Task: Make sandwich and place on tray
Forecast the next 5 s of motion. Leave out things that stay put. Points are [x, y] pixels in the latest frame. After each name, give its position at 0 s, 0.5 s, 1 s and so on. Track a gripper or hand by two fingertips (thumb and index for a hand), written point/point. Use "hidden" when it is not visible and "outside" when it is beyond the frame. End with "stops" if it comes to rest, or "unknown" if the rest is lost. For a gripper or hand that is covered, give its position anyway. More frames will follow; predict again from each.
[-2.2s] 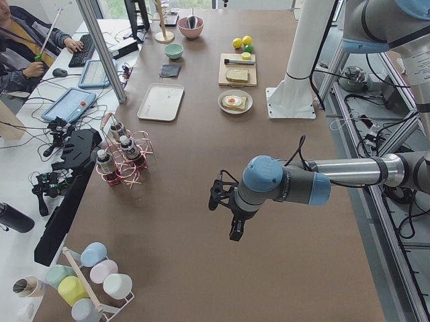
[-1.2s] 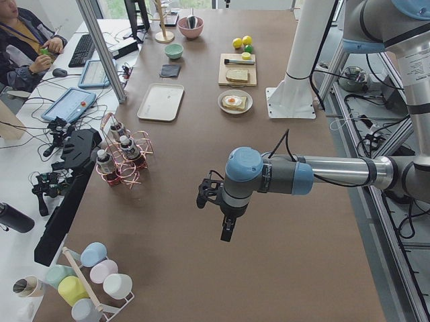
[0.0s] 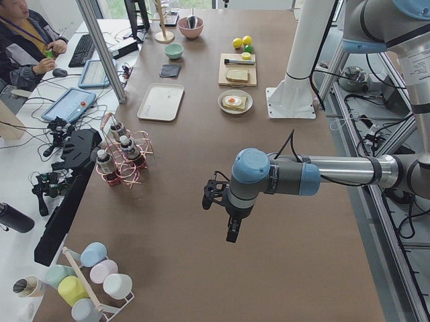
robot's right gripper: [228, 8]/[226, 1] [227, 8]/[226, 1] [227, 8]/[226, 2] [227, 8]/[226, 2] [225, 16]/[222, 11] [224, 39]/[223, 35] [229, 58]/[228, 54] [237, 70]/[236, 65] [239, 72]/[239, 68] stops

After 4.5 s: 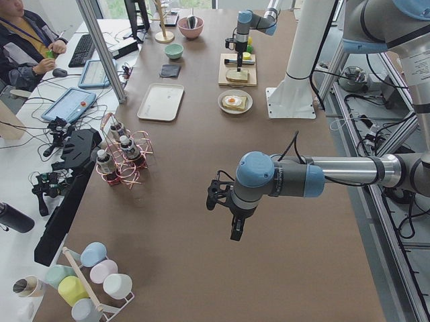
plain bread slice: [237, 75] [236, 75] [234, 75] [233, 75] [231, 75] [232, 85] [234, 94] [234, 96] stops
robot's left gripper: [234, 235]/[238, 210] [233, 234]/[238, 210] [233, 234]/[238, 209] [232, 233]/[237, 209] [230, 232]/[235, 208] [230, 230]/[235, 205] [230, 228]/[235, 204] stops
robot's right gripper: [239, 73]/[239, 70] [239, 73]/[240, 71] [239, 73]/[239, 72] [234, 70]/[235, 70] [235, 75]/[235, 75] [239, 84]/[239, 84] [237, 89]/[237, 89] [235, 93]/[235, 92] [237, 94]/[237, 94] [237, 95]/[238, 93] [233, 91]/[235, 87]

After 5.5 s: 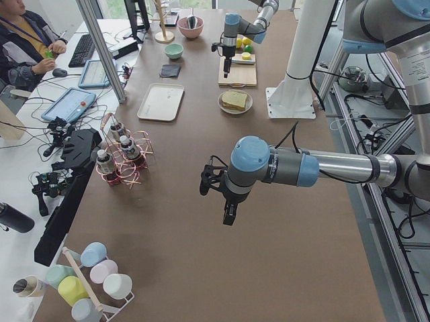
robot's left gripper: [225, 215]/[229, 191] [224, 177]/[226, 155] [223, 144]/[225, 126] [227, 134]/[228, 118] [230, 122]/[230, 109] [236, 119]/[237, 108] [236, 120]/[236, 109] [236, 119]/[236, 109] [236, 119]/[236, 110] [236, 117]/[236, 113] [237, 115]/[237, 114]
robot's right gripper: [225, 74]/[227, 69] [221, 56]/[221, 50] [220, 39]/[219, 32] [223, 27]/[221, 21] stops

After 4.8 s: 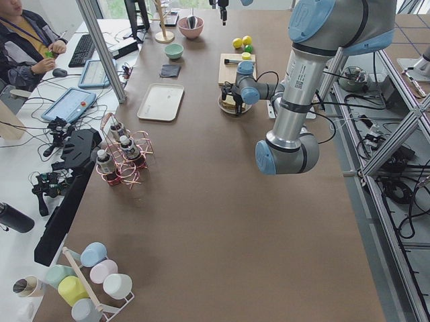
plain bread slice: [234, 99] [232, 96] [229, 94] [219, 93] [199, 93] [179, 92] [166, 94] [162, 95] stops
round white plate: [235, 102] [233, 99] [230, 97] [220, 96] [199, 95] [179, 95] [167, 97] [163, 98] stops
bread slice with fried egg: [234, 102] [232, 100] [229, 97] [219, 97] [199, 96] [179, 95] [166, 97] [162, 99] stops
hand on the left: [51, 58]/[55, 61] [51, 58]/[55, 61] [51, 58]/[55, 61] [51, 58]/[55, 61] [51, 58]/[55, 61] [51, 58]/[55, 61] [49, 30]/[53, 23] [44, 21]/[48, 14] [39, 20]/[43, 18] [33, 19]/[38, 22] [39, 38]/[43, 42]
robot's left gripper: [237, 117]/[237, 114] [237, 113]/[237, 113] [232, 109]/[232, 108] [222, 107]/[222, 107] [203, 105]/[203, 105] [182, 105]/[182, 104] [169, 107]/[169, 107] [163, 110]/[163, 110] [162, 111]/[162, 111] [162, 112]/[162, 104] [169, 114]/[171, 101]

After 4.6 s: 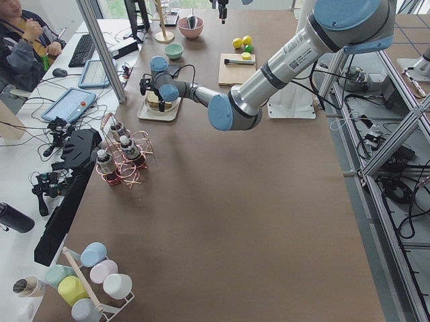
hand on the left: [32, 19]/[36, 23] [42, 46]/[46, 49] [47, 59]/[51, 62] [48, 58]/[52, 61] [48, 56]/[53, 60] stops
hand on the right: [46, 49]/[50, 53] [46, 49]/[50, 53] [46, 49]/[50, 52] [46, 49]/[50, 52] [47, 48]/[51, 51] [58, 45]/[63, 46] [64, 44]/[70, 44] [67, 46]/[73, 44] stops
robot's left gripper: [163, 112]/[163, 100] [173, 117]/[177, 103] [192, 136]/[198, 121] [210, 177]/[219, 159] [222, 213]/[229, 191] [222, 217]/[230, 195] [221, 216]/[229, 194] [219, 215]/[228, 193] [218, 215]/[226, 192] [216, 213]/[225, 191] [214, 211]/[224, 190]
robot's right gripper: [225, 24]/[222, 19] [225, 25]/[222, 19] [224, 25]/[222, 19] [225, 23]/[224, 17] [227, 19]/[226, 13] [228, 16]/[227, 10] stops

